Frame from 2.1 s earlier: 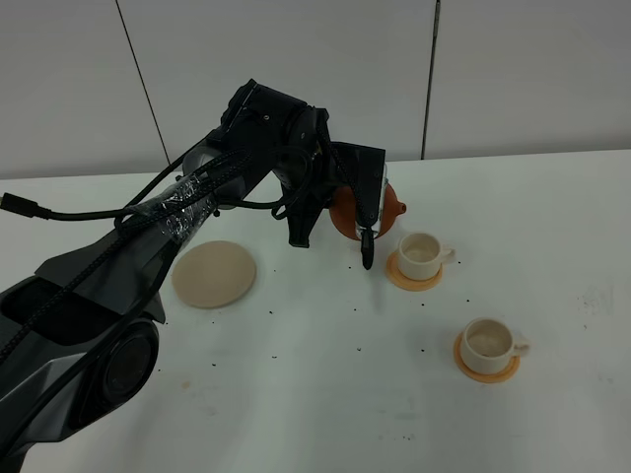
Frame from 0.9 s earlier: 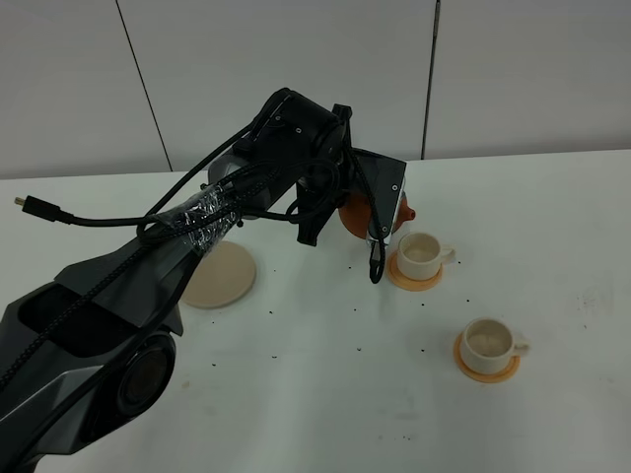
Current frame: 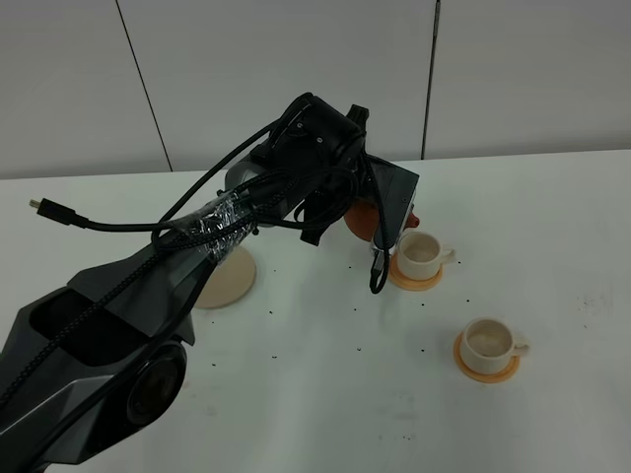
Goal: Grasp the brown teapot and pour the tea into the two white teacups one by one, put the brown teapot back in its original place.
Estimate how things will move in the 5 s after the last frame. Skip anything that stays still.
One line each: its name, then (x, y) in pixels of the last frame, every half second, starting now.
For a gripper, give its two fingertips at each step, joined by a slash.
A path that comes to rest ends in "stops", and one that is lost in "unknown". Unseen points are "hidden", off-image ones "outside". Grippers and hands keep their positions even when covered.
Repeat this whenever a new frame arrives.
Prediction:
brown teapot: (377, 211) (378, 211) (378, 209) (374, 206) (378, 204) (379, 203) (380, 203) (381, 202) (383, 200) stops
black robot gripper: (336, 202)/(341, 190) (338, 199)/(344, 187) (340, 195)/(346, 183) (337, 192)/(343, 180) (341, 187)/(347, 175) (343, 184)/(349, 173) (344, 184)/(350, 172) (346, 182)/(352, 170) (349, 180)/(355, 168) stops

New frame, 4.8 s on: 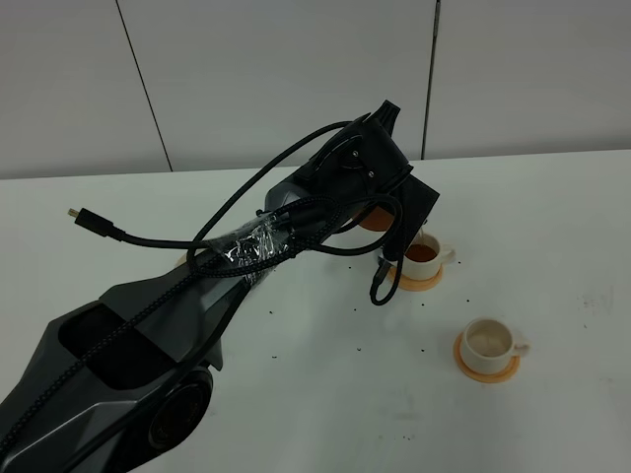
brown teapot: (385, 199) (385, 199) (386, 199) (390, 200) (388, 200) (387, 200) (387, 200) (389, 202) (386, 207) (376, 204) (358, 187)
black robot gripper: (352, 177)/(358, 166) (352, 177)/(358, 166) (353, 177)/(359, 166) (357, 177)/(363, 166) (355, 177)/(361, 166) (353, 177)/(359, 166) (354, 177)/(360, 166) (357, 179)/(363, 167) (349, 190)/(355, 178) (336, 195)/(342, 183) (315, 189)/(318, 177)

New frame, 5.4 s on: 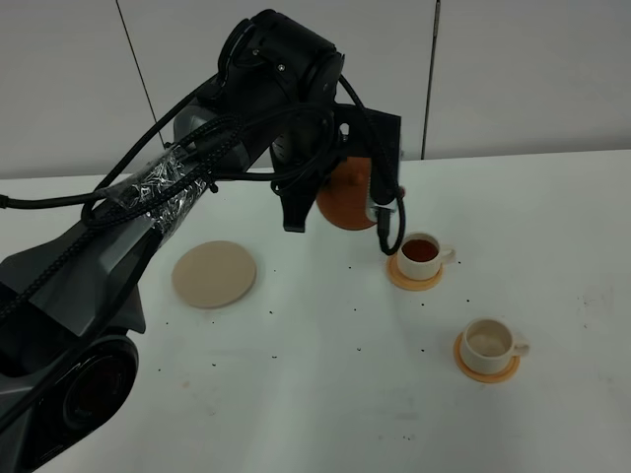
brown teapot: (353, 194) (403, 204) (453, 226) (463, 227) (442, 266) (433, 283) (430, 294) (426, 299) (420, 297) (417, 293) (417, 290)
black robot gripper: (307, 200)/(310, 188) (355, 212)/(357, 200) (402, 237)/(403, 223) (412, 238)/(414, 225) (394, 274)/(396, 261) (385, 290)/(387, 277) (382, 300)/(384, 287) (378, 304)/(380, 291) (372, 302)/(374, 289) (370, 296)/(372, 283) (370, 290)/(373, 277)

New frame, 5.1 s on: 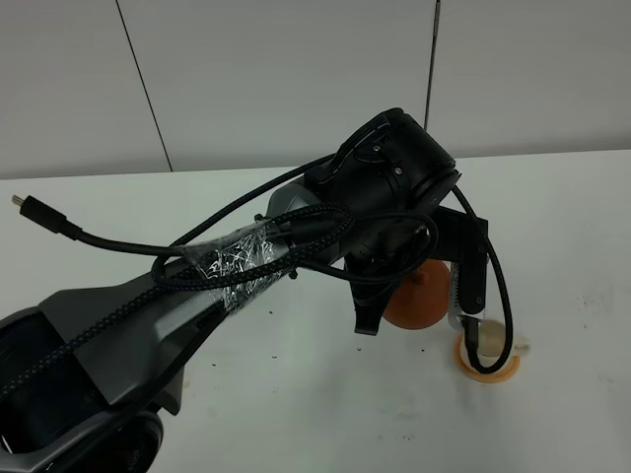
brown teapot: (417, 290) (421, 284) (428, 286) (435, 291) (442, 288) (444, 290) (445, 292) (446, 290) stops
black robot gripper: (370, 289)/(373, 276) (374, 281)/(378, 269) (380, 281)/(385, 268) (387, 282)/(392, 269) (394, 277)/(399, 264) (397, 275)/(403, 263) (399, 274)/(406, 262) (401, 271)/(408, 259) (398, 268)/(406, 256) stops

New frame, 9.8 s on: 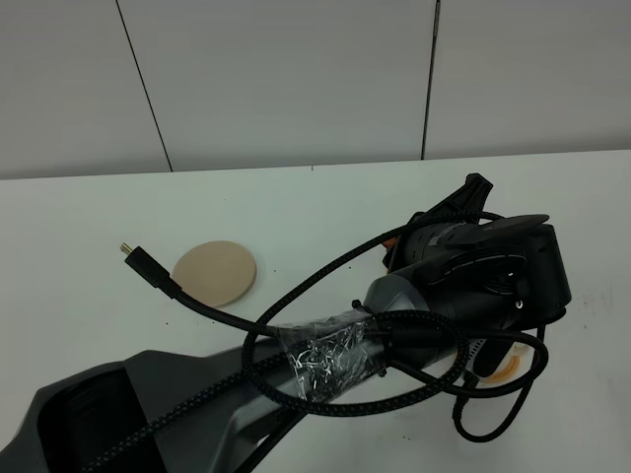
black robot gripper: (395, 255)/(404, 244) (395, 255)/(404, 244) (395, 255)/(404, 244) (396, 254)/(405, 244) (399, 252)/(408, 241) (401, 251)/(410, 240) (403, 250)/(413, 240) (402, 249)/(412, 239) (402, 251)/(412, 241) (405, 256)/(414, 245) (402, 267)/(410, 255)

